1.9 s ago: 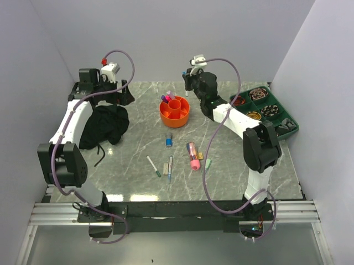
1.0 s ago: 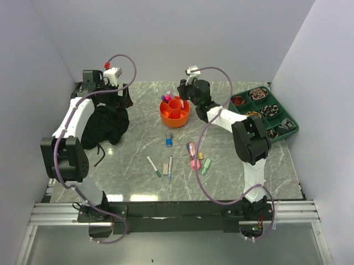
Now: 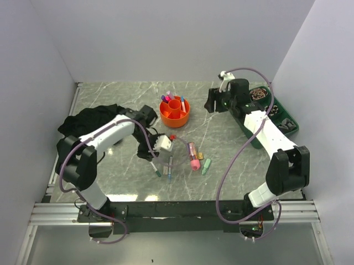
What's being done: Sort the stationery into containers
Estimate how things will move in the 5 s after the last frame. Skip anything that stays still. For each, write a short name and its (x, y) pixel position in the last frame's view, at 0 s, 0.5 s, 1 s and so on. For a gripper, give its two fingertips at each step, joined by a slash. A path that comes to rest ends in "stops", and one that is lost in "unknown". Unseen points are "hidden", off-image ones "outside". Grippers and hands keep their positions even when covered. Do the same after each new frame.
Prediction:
white marker with green cap: (154, 166) (154, 166) (154, 166) hidden (181, 93) (192, 87) (187, 90) (184, 95) (179, 101) stops
robot's left gripper: (156, 150)/(152, 161) (159, 160)/(156, 166) (158, 167)/(155, 172) (156, 171)/(156, 171) (183, 96)/(183, 96) (196, 85)/(196, 85) (188, 90)/(188, 90) (188, 93)/(188, 94) (186, 92)/(187, 96) (152, 67)/(160, 80) (107, 115)/(125, 124)
robot's right gripper: (205, 106)/(216, 104) (216, 109)/(225, 108) (216, 109)/(225, 108) (216, 108)/(224, 108) (216, 103)/(224, 102) (217, 104)/(225, 103) (216, 106)/(224, 105) (216, 104)/(224, 104) (215, 105)/(223, 104) (180, 141)/(181, 132) (181, 169)/(173, 162)

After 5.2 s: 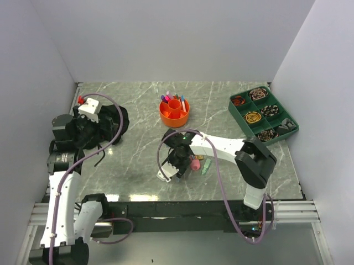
pen with light blue cap: (177, 168) hidden hidden hidden (174, 88) (180, 89) (181, 96) (184, 102) stops
robot's left gripper: (97, 117)/(117, 124) (93, 119)/(114, 125) (94, 120)/(114, 126) (100, 115)/(118, 119) (102, 103)/(120, 103) (112, 97)/(129, 101) (117, 98)/(133, 103) (117, 98)/(133, 102) (117, 94)/(133, 100) (122, 115)/(138, 122) (125, 121)/(139, 128)
robot's right gripper: (181, 168)/(174, 163) (178, 171)/(172, 168) (176, 173)/(176, 173) (156, 138)/(156, 138) (170, 92)/(170, 92) (178, 86)/(178, 86) (180, 94)/(180, 94) (180, 98)/(183, 96) (191, 99)/(196, 93) (203, 149)/(203, 137) (210, 167)/(206, 159)

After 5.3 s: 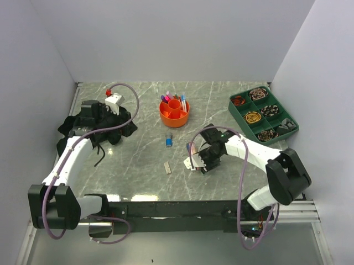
light green highlighter: (206, 166) hidden hidden hidden hidden (173, 107) (171, 108) (171, 112) hidden hidden hidden
robot's left gripper: (122, 121)/(137, 127) (118, 121)/(134, 126) (116, 120)/(131, 125) (116, 117)/(131, 122) (118, 113)/(133, 117) (118, 109)/(133, 113) (116, 109)/(131, 113) (115, 110)/(131, 115) (114, 108)/(130, 114) (106, 101)/(123, 106) (101, 110)/(120, 115)
robot's right gripper: (207, 168)/(202, 161) (204, 173)/(199, 168) (205, 174)/(202, 171) (204, 170)/(203, 168) (177, 110)/(177, 108) (165, 98)/(166, 96) (164, 105)/(165, 103) (165, 108)/(166, 106) (167, 113)/(168, 107) (179, 148)/(176, 140) (176, 172)/(169, 168)

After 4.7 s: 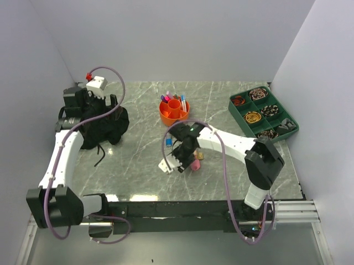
beige eraser: (168, 168) hidden hidden hidden hidden hidden hidden hidden hidden (177, 118) (177, 118)
robot's left gripper: (104, 104)/(122, 109) (98, 115)/(117, 119) (97, 117)/(116, 120) (98, 117)/(116, 118) (99, 117)/(117, 118) (103, 109)/(119, 110) (103, 99)/(118, 99) (103, 99)/(118, 99) (103, 99)/(118, 99) (102, 100)/(118, 100) (100, 103)/(116, 103)
robot's right gripper: (182, 167)/(176, 161) (173, 173)/(166, 171) (170, 165)/(164, 164) (171, 166)/(164, 165) (168, 169)/(167, 169) (162, 134)/(161, 133) (178, 116)/(178, 114) (178, 116)/(177, 111) (182, 120)/(182, 113) (201, 155)/(201, 147) (200, 159)/(200, 152)

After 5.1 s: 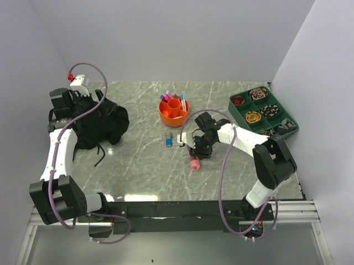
robot's left gripper: (99, 103)/(115, 103) (99, 104)/(115, 104) (100, 102)/(115, 102) (111, 111)/(126, 111) (114, 120)/(129, 118) (114, 119)/(129, 118) (125, 115)/(140, 121) (156, 106)/(154, 125) (170, 133)/(157, 143) (173, 139)/(162, 145) (174, 137)/(165, 142)
robot's right gripper: (200, 158)/(200, 151) (201, 161)/(200, 154) (205, 154)/(205, 149) (185, 117)/(187, 112) (177, 111)/(178, 106) (176, 115)/(178, 110) (176, 112)/(180, 105) (206, 107)/(212, 100) (216, 120)/(222, 115) (220, 125)/(225, 121) (220, 125)/(225, 121)

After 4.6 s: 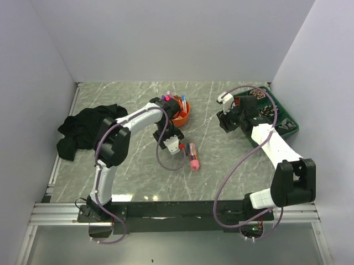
blue and grey glue stick: hidden hidden hidden hidden (162, 85) (167, 94) (166, 100) (165, 107) (164, 112) stops
robot's left gripper: (174, 138)/(163, 144) (173, 138)/(165, 142) (172, 143)/(168, 145) (180, 106)/(179, 111) (163, 83)/(165, 86) (168, 94)/(169, 96) (167, 100)/(169, 102) (164, 101)/(167, 105) (143, 90)/(149, 97) (113, 101)/(126, 111) (104, 107)/(118, 114)
robot's right gripper: (220, 125)/(225, 121) (220, 125)/(225, 121) (222, 125)/(225, 122) (223, 122)/(226, 119) (223, 121)/(225, 119) (222, 122)/(225, 120) (222, 124)/(224, 122) (216, 123)/(220, 117) (203, 152)/(198, 144) (201, 149)/(193, 143) (198, 152)/(189, 148)

